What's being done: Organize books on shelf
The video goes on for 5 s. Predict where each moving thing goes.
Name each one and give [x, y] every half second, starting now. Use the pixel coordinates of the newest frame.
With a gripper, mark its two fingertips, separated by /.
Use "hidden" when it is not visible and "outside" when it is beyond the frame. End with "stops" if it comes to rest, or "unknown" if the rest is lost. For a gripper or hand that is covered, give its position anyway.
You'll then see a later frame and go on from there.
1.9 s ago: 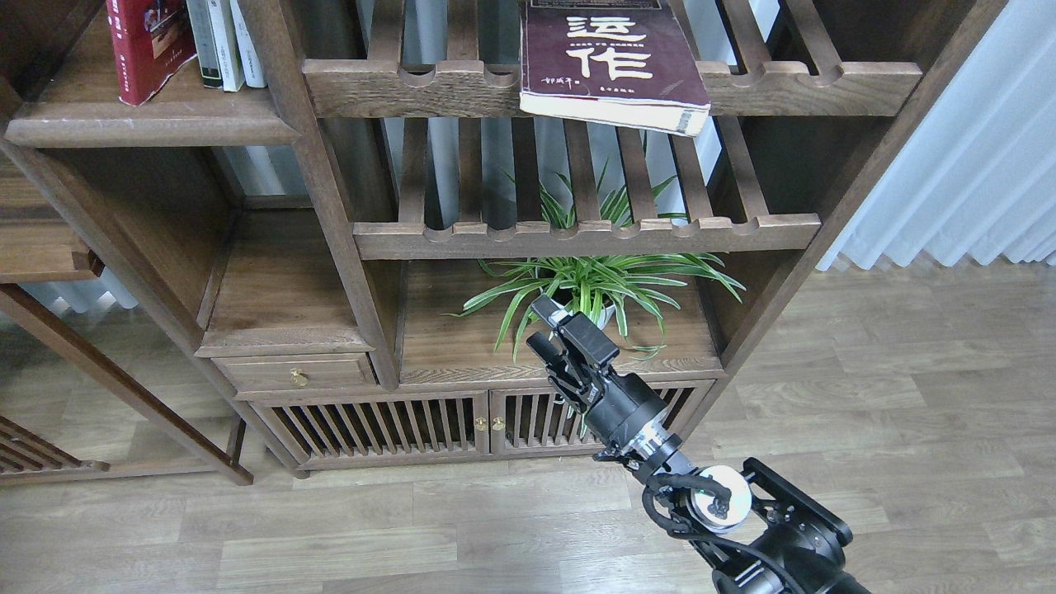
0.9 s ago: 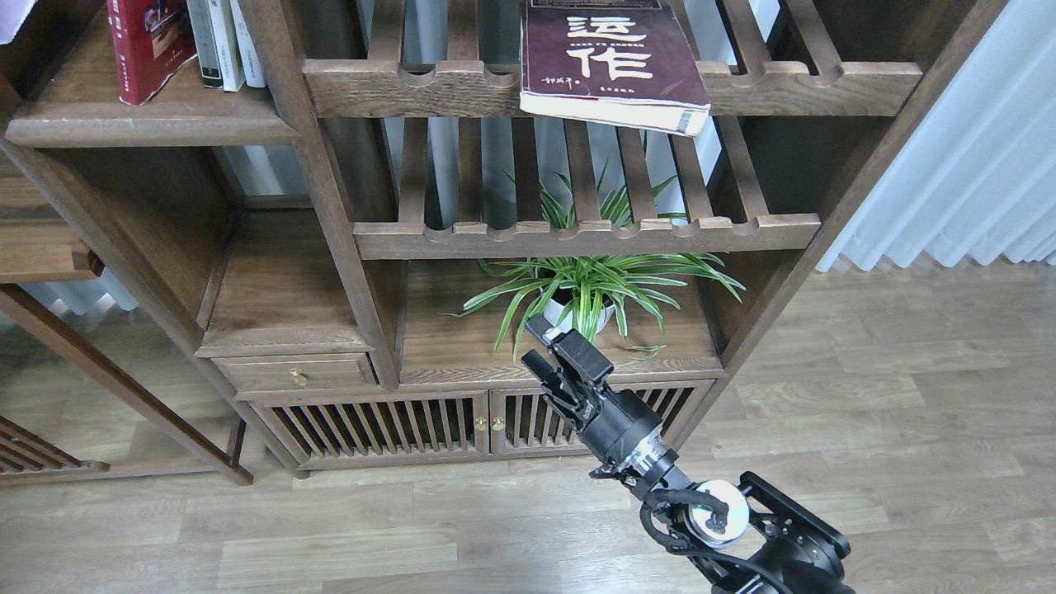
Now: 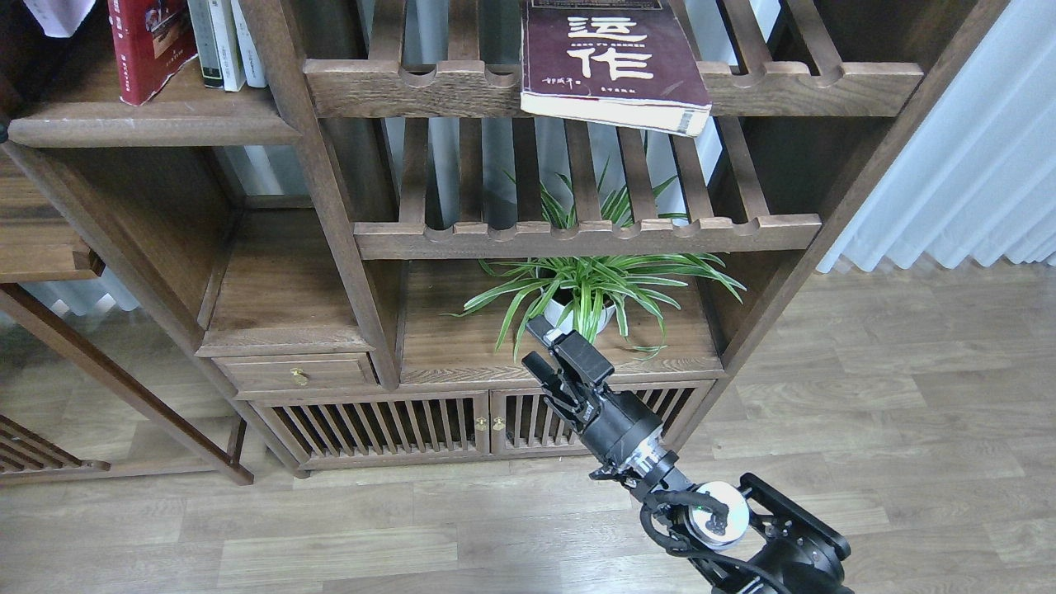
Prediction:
pale lavender book: [58, 5] [76, 13] [86, 20] [103, 33] [107, 38] stops
robot's left gripper: outside outside outside outside outside outside outside outside [181, 22]/[284, 57] [264, 49]/[359, 91] [282, 56]/[374, 100]
robot's right gripper: [553, 320]/[503, 358] [556, 319]/[506, 356] [555, 320]/[505, 358] [558, 323]/[508, 359] [559, 324]/[508, 361] [558, 323]/[508, 360] [559, 282]/[506, 314] [582, 191]/[518, 222] [592, 124]/[523, 155] [601, 105]/[534, 133] [623, 76]/[557, 99]

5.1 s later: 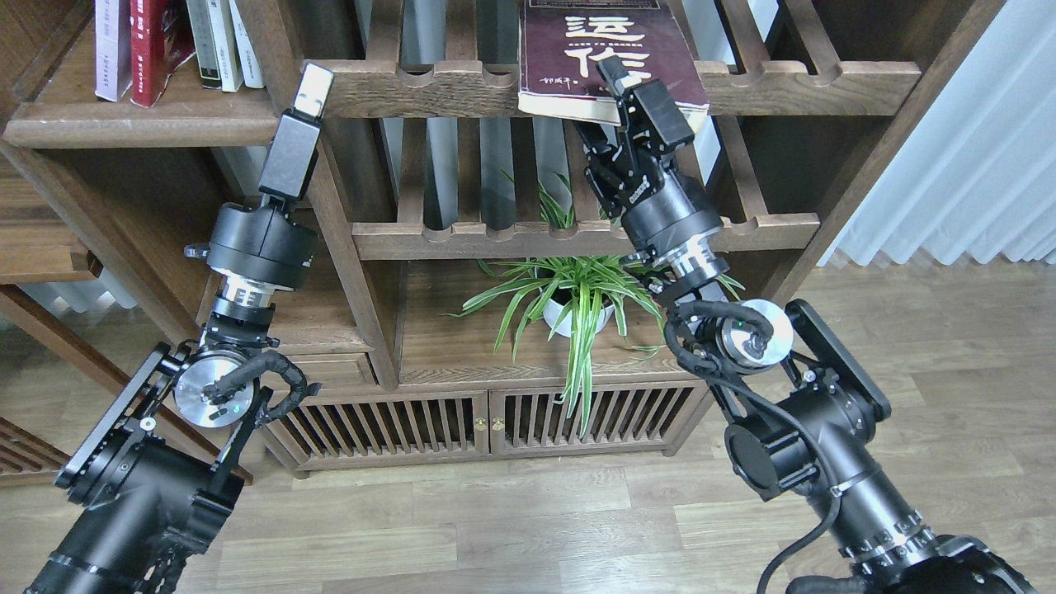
maroon book with white Chinese characters: [609, 46] [611, 44] [617, 40] [645, 25] [654, 34] [632, 59] [602, 71] [572, 83] [534, 95] [497, 107] [483, 120]
robot's left gripper: [283, 57]/[375, 101] [287, 62]/[378, 106] [288, 66]/[378, 109] [294, 102]/[377, 141] [338, 115]/[415, 158] [432, 108]/[482, 164] [425, 47]/[477, 114] [395, 47]/[444, 108] [417, 62]/[464, 122] [442, 79]/[487, 138] [448, 83]/[490, 139]
robot's right gripper: [622, 74]/[559, 96] [616, 65]/[559, 85] [613, 60]/[591, 68] [629, 45]/[626, 46] [638, 83]/[636, 83] [618, 117]/[617, 118] [612, 121]/[610, 121] [579, 123]/[577, 123] [531, 138]/[529, 139] [497, 155]/[495, 156] [484, 168]/[482, 169]

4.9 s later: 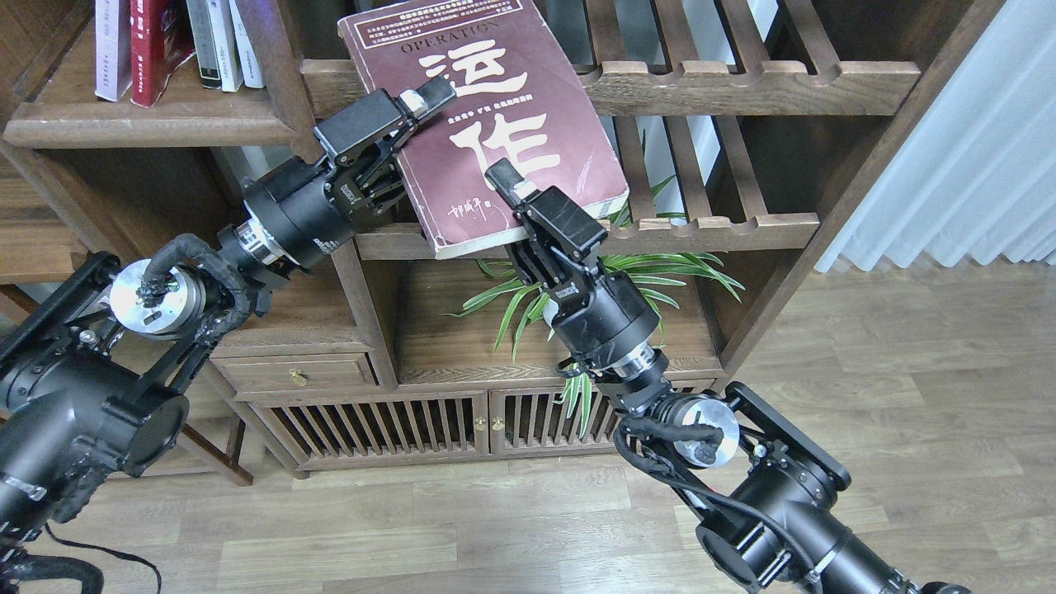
maroon book with white Chinese characters: [483, 119] [482, 119] [491, 109] [487, 109] [478, 107] [463, 103] [454, 79] [308, 17] hidden hidden hidden
robot's left gripper: [447, 83]/[490, 140] [462, 88]/[489, 125] [478, 88]/[480, 93] [474, 89]/[476, 93] [467, 83]/[470, 87] [433, 94]/[435, 97] [438, 25]/[439, 27] outside outside outside outside
robot's right gripper: [484, 167]/[482, 168] [479, 172]/[477, 173] [472, 177]/[469, 179] [492, 170]/[470, 185] [531, 152]/[473, 190] [664, 107]/[596, 128] [673, 141]/[608, 159] [654, 147]/[589, 168] [639, 151]/[575, 174] [624, 151]/[559, 177] [621, 145]/[557, 172]

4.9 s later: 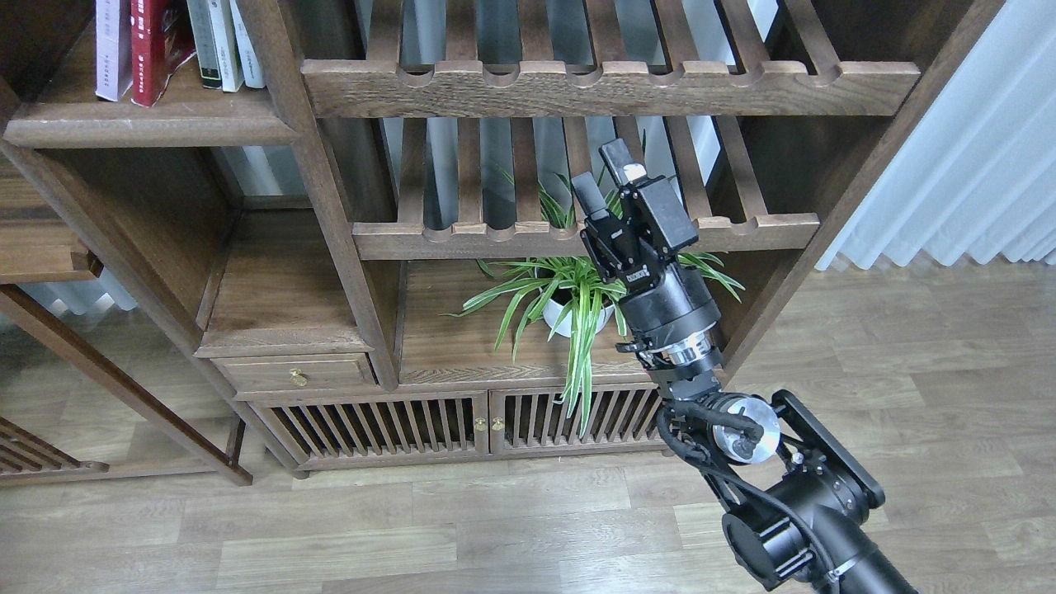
maroon book with white Chinese characters: hidden [16, 0] [23, 2] [30, 7] [30, 7] [23, 4] [41, 3] [35, 2] [49, 4] [64, 12] [69, 26]
robot's right gripper: [621, 145]/[556, 172] [622, 150]/[558, 176] [623, 152]/[559, 178] [622, 152]/[558, 178] [622, 155]/[558, 181] [623, 155]/[559, 181] [626, 161]/[562, 185] [628, 173]/[564, 198] stops

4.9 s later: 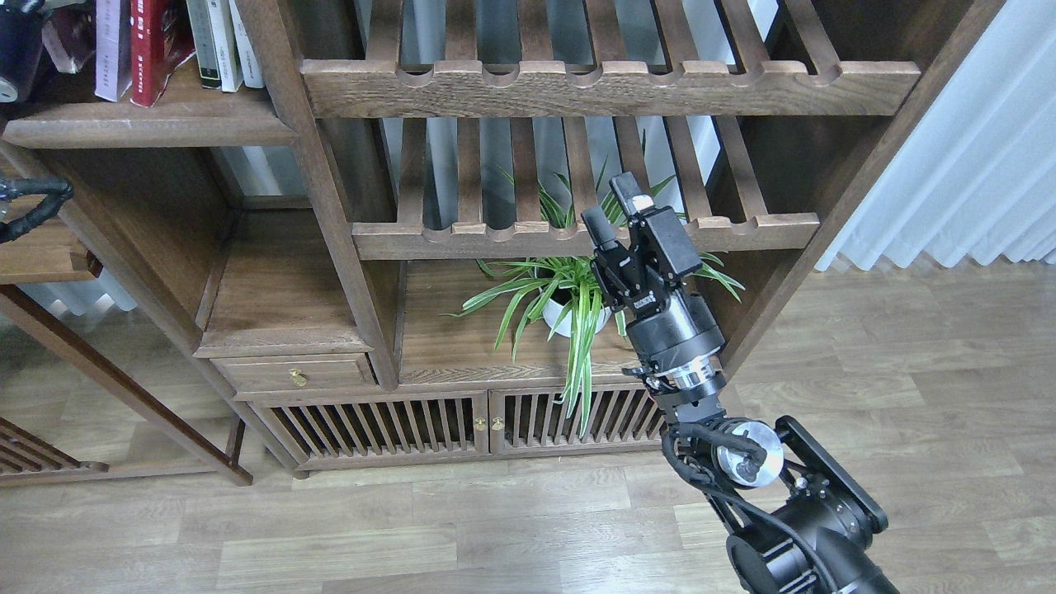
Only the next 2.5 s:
maroon book with white Chinese characters: [69, 23] [69, 36] [69, 44] stops
robot's left gripper: outside outside outside outside outside [213, 70]/[322, 107]
robot's right gripper: [631, 180]/[567, 204] [628, 184]/[565, 208] [628, 182]/[565, 206] [628, 181]/[565, 205] [625, 177]/[562, 202] [602, 183]/[535, 215]

